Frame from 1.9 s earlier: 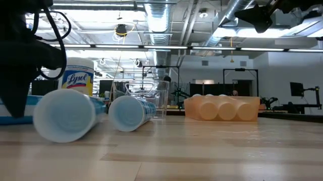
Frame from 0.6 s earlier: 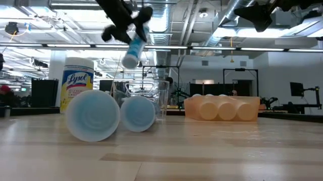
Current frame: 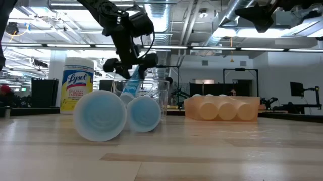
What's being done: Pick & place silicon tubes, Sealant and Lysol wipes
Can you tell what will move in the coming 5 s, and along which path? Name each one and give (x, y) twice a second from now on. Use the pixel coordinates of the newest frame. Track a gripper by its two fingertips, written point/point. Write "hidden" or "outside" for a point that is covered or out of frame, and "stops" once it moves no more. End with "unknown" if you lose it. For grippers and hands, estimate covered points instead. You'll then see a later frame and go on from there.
blue and white sealant tube: (132, 86) (138, 100) hidden hidden hidden hidden (140, 108) (140, 108) (140, 108) (139, 108) (136, 108)
blue and white sealant tube: (100, 116) (110, 116) (122, 116) (128, 116) (128, 116) (128, 116) (119, 115) (115, 74) (134, 29) (142, 66) (138, 85)
blue and white sealant tube: (144, 114) (152, 114) (160, 114) (165, 114) (168, 114) (171, 115) stops
robot's left gripper: (134, 82)/(144, 81) (127, 94)/(138, 94) (126, 92)/(140, 92) (129, 59)/(144, 52) (116, 73)/(137, 68) (112, 100)/(138, 96) (102, 140)/(134, 139) (101, 92)/(124, 91) (132, 34)/(144, 31) (140, 71)/(151, 71) (137, 91)/(147, 93)
robot's right gripper: outside/(237, 14) outside/(237, 13) outside/(237, 13) outside/(237, 13) outside/(237, 14) outside/(237, 15) outside/(241, 12) outside/(242, 9) outside/(243, 6) outside/(243, 4) outside/(243, 3)

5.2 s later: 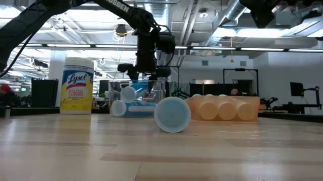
blue and white sealant tube: (137, 92) (151, 104) (153, 107) (153, 107) hidden hidden hidden (153, 107) stops
blue and white sealant tube: (173, 115) (173, 115) (173, 115) (168, 114) (156, 114) (149, 97) (147, 77) (144, 56) (144, 84) (141, 93) (145, 95)
robot's left gripper: (137, 92)/(148, 94) (135, 87)/(154, 88) (156, 70)/(184, 62) (157, 115)/(191, 112) (152, 126)/(173, 127) (148, 73)/(167, 71) (143, 48)/(156, 46) (143, 59)/(153, 60) (145, 86)/(154, 89) (139, 95)/(149, 98) (135, 94)/(152, 99)
robot's right gripper: outside/(243, 3) outside/(243, 3) outside/(243, 2) outside stops

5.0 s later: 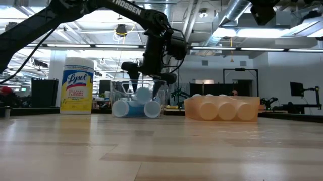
robot's left gripper: (135, 94)/(152, 99) (131, 63)/(149, 67) outside (89, 13)/(108, 6) (96, 47)/(108, 35) (90, 47)/(96, 33) (79, 69)/(85, 55) (78, 70)/(84, 57) (74, 73)/(83, 62) (73, 73)/(82, 63) (71, 77)/(80, 67)
robot's right gripper: outside outside outside outside outside outside outside outside outside/(252, 10) (285, 3)/(252, 29) (272, 17)/(247, 40)

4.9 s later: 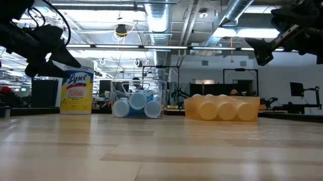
robot's left gripper: (71, 76)/(80, 67) (71, 77)/(80, 67) (71, 78)/(80, 67) (77, 72)/(84, 55) (82, 62)/(86, 40) stops
robot's right gripper: (271, 17)/(246, 41) (271, 7)/(250, 39) (267, 12)/(252, 45) outside/(264, 25) outside/(264, 22) outside/(264, 24) stops

